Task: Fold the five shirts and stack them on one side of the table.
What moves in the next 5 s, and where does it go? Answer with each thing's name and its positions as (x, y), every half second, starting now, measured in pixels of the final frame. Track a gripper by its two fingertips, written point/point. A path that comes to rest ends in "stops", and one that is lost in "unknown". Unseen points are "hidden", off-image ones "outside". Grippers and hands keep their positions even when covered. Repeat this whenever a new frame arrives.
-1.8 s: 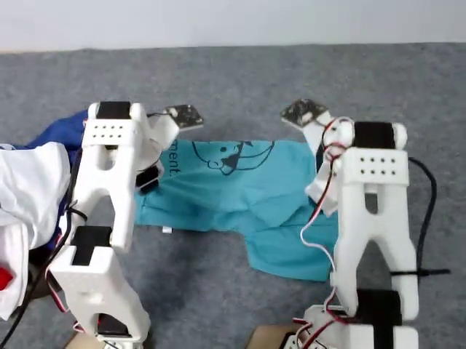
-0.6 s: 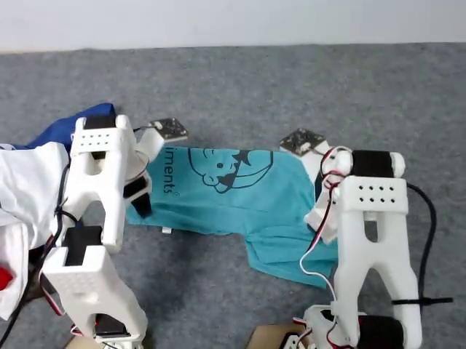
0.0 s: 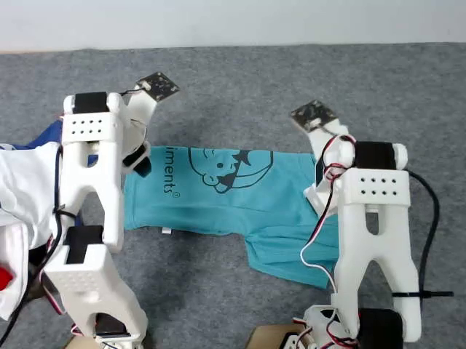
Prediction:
left gripper: (122, 176)/(145, 177) (140, 162)/(153, 160) (166, 154)/(178, 153) (203, 164)/(212, 164) (265, 232)/(268, 239) (274, 249)/(274, 261) (272, 250)/(270, 264) (276, 255)/(274, 271) (276, 256)/(273, 273) (273, 258)/(267, 279) (283, 261)/(278, 284)
right gripper: (338, 212)/(316, 209) (386, 199)/(367, 192) (402, 219)/(382, 216) (420, 240)/(401, 238) (446, 256)/(430, 246) (441, 258)/(427, 249) stops

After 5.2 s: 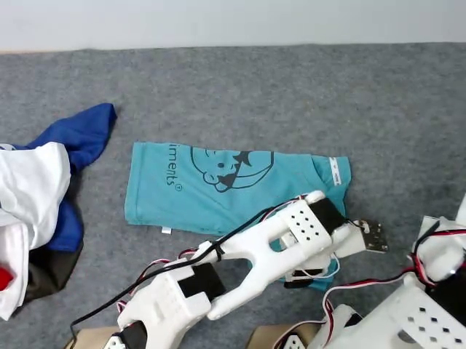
teal T-shirt: (247, 205) (247, 205) (245, 204) (238, 193) stops
left gripper: (288, 263)/(285, 286) (293, 266)/(288, 288) (294, 270)/(294, 274) (294, 228)/(296, 232) (285, 214)/(288, 218) (280, 193)/(283, 198) (280, 193)/(283, 198) (256, 205)/(261, 212) (256, 188)/(263, 194) (212, 165)/(226, 171) (133, 168)/(157, 173)

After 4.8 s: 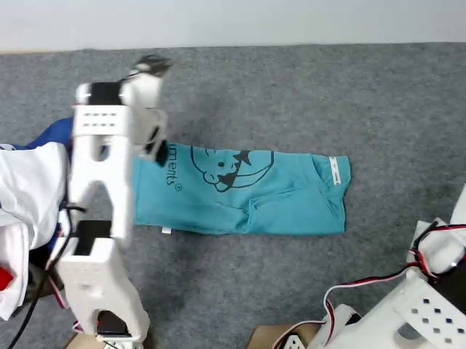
teal T-shirt: (237, 190) (237, 190) (237, 190) (233, 188) (214, 184) (229, 186) (250, 188) (263, 189) (265, 191) (268, 194) (268, 195)
left gripper: (142, 162)/(162, 167) (121, 178)/(149, 184) (124, 184)/(153, 191) (137, 182)/(146, 184) (119, 168)/(123, 169) (175, 167)/(179, 168) (243, 173)/(247, 174) (289, 183)/(292, 185) (306, 190)/(312, 194) (284, 177)/(294, 183) (255, 180)/(261, 180)
right gripper: (435, 260)/(421, 250) (435, 260)/(421, 250) (435, 260)/(421, 250) (435, 260)/(421, 250) (435, 260)/(421, 250) (430, 258)/(415, 249) (425, 258)/(410, 249) stops

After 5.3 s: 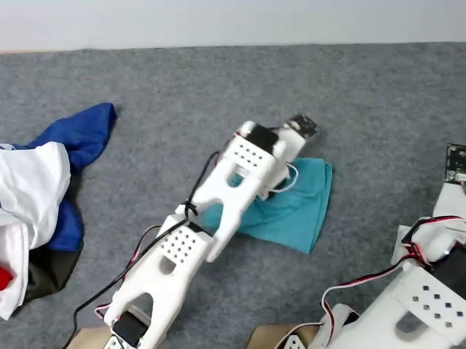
left gripper: (263, 198)/(267, 200) (280, 223)/(284, 225) (281, 231)/(285, 233) (271, 213)/(276, 214) (285, 236)/(290, 238) (272, 210)/(278, 211) (264, 195)/(269, 195) (255, 179)/(260, 180) (252, 171)/(258, 172) (259, 177)/(266, 179) (267, 184)/(274, 185)
right gripper: (422, 259)/(408, 251) (422, 259)/(408, 251) (422, 259)/(408, 251) (420, 262)/(406, 254) (418, 267)/(403, 260) (418, 267)/(403, 260) (418, 267)/(403, 259) (418, 266)/(403, 259) (415, 266)/(400, 259) (408, 267)/(393, 261) (400, 268)/(385, 262)

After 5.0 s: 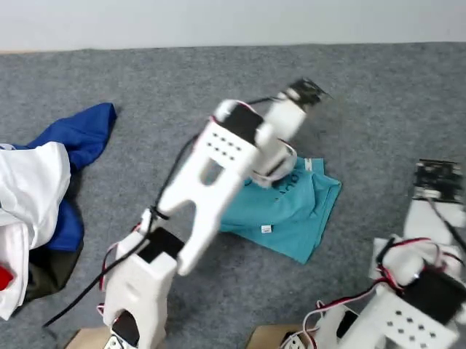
left gripper: (267, 184)/(275, 185) (192, 152)/(202, 154) (159, 151)/(170, 153) (167, 166)/(179, 168) (168, 167)/(180, 169) (168, 166)/(180, 168) (168, 166)/(180, 168) (168, 166)/(180, 168) (168, 166)/(180, 168) (168, 165)/(177, 167) (167, 164)/(174, 166)
right gripper: (400, 268)/(384, 262) (347, 252)/(333, 250) (320, 230)/(307, 231) (308, 221)/(295, 224) (302, 204)/(291, 207) (300, 202)/(292, 204) (299, 212)/(294, 213) (305, 235)/(300, 236) (319, 214)/(312, 214) (320, 195)/(314, 196) (321, 176)/(315, 177)

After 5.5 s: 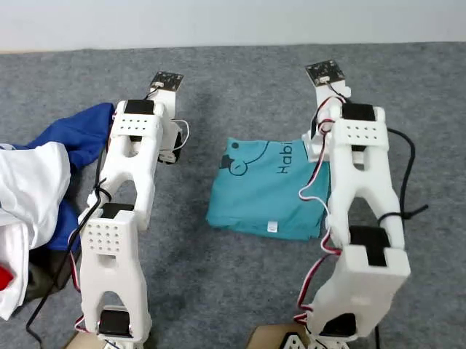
left gripper: (167, 164)/(171, 164) (167, 164)/(171, 164) (167, 164)/(171, 164) (167, 164)/(171, 164) (167, 164)/(171, 164) (167, 164)/(171, 164) (147, 162)/(151, 163) (124, 164)/(128, 163) stops
right gripper: (323, 158)/(316, 159) (316, 180)/(310, 181) (310, 202)/(303, 204) (306, 220)/(299, 222) (313, 220)/(307, 221) (302, 220)/(296, 222) (301, 202)/(295, 204) (242, 204)/(237, 206) (229, 201)/(224, 204) (237, 172)/(232, 174) (242, 154)/(237, 156)

